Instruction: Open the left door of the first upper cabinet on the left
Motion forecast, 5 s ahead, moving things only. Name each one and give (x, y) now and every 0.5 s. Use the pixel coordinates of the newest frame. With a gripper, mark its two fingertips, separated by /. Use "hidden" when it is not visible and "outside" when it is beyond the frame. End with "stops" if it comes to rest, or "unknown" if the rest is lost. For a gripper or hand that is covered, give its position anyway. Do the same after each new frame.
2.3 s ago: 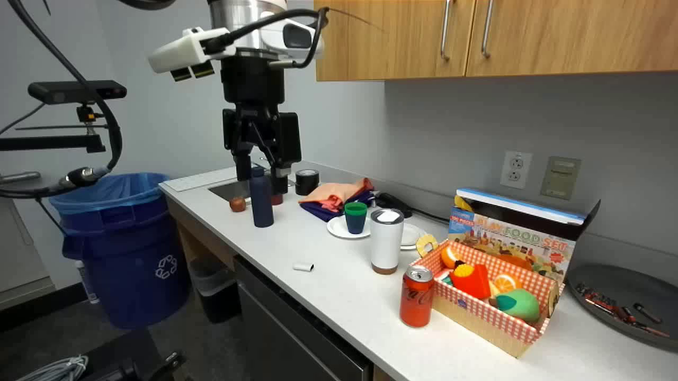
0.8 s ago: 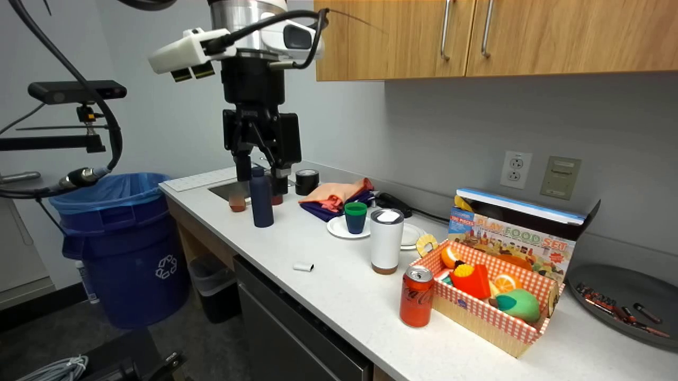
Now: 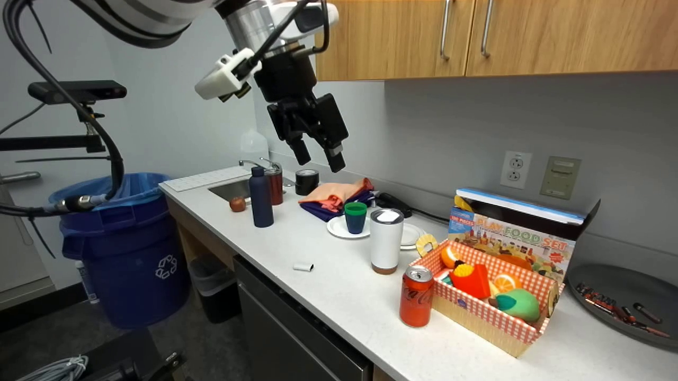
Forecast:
gripper: (337, 168)/(306, 162) (336, 173)/(305, 167) (356, 165)/(324, 160) (389, 145)/(355, 144) (391, 144)/(356, 144) (388, 88)/(350, 99) (402, 26)/(363, 40) (414, 20)/(375, 32) (420, 15)/(380, 30) outside/(389, 8) (435, 18)/(397, 22)

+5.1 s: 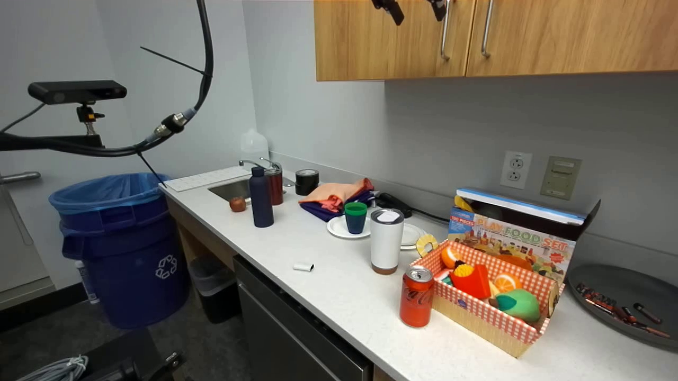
wooden cabinet door with metal handle: (392, 38) (392, 38) (392, 38) (391, 38) (390, 38) (384, 38) (366, 38) (342, 38) (337, 38) stops
gripper: (440, 17)/(402, 21) (460, 12)/(421, 17) (452, 7)/(412, 6) (450, 9)/outside (445, 9)/outside (433, 7)/outside (393, 3)/outside (332, 11)/outside (297, 19)/(245, 6) outside/(302, 3) outside/(351, 0)

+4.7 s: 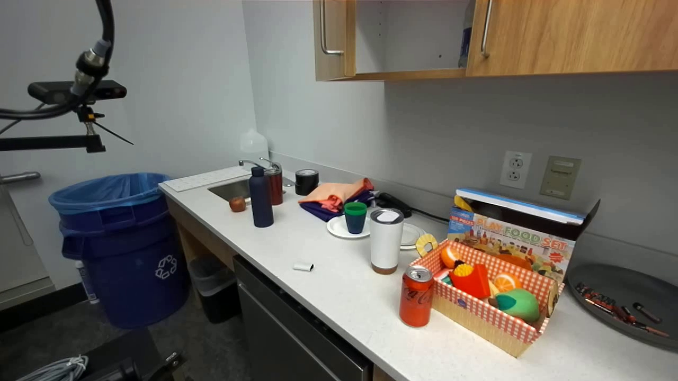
wooden cabinet door with metal handle: (334, 38) (335, 38) (335, 38) (336, 38) (336, 38) (332, 38) (321, 38) (296, 38) (278, 38) (269, 38) (261, 38)
gripper: outside outside outside outside outside (447, 4)/(397, 6) outside outside outside outside outside

